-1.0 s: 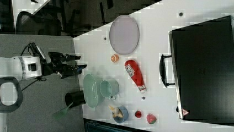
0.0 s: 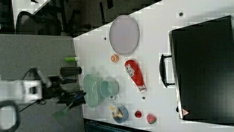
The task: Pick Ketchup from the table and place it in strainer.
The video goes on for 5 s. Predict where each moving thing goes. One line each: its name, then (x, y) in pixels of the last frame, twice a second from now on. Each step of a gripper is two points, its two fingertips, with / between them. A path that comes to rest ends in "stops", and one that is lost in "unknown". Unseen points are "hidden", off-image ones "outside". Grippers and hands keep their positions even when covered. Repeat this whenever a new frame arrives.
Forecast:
red ketchup bottle: (135, 75) (135, 75) (135, 75) (135, 74) (135, 73) (134, 71) (122, 73) (95, 74) (74, 75) (77, 79) (80, 83)
black robot gripper: (86, 93)/(77, 81) (102, 82)/(95, 75) (118, 71)/(112, 70) (129, 67)/(125, 68) (136, 71)/(131, 71) (141, 75)/(136, 74) (129, 77)/(125, 76) (104, 78)/(100, 77) (83, 80)/(79, 79) (85, 83)/(81, 83) (86, 87)/(83, 86)

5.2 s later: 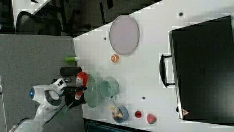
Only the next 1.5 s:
red ketchup bottle: (81, 84) (87, 86) (93, 87) (93, 87)
black robot gripper: (87, 88)/(84, 88) (85, 86)/(81, 87) (84, 84)/(78, 85) (87, 82)/(79, 74)

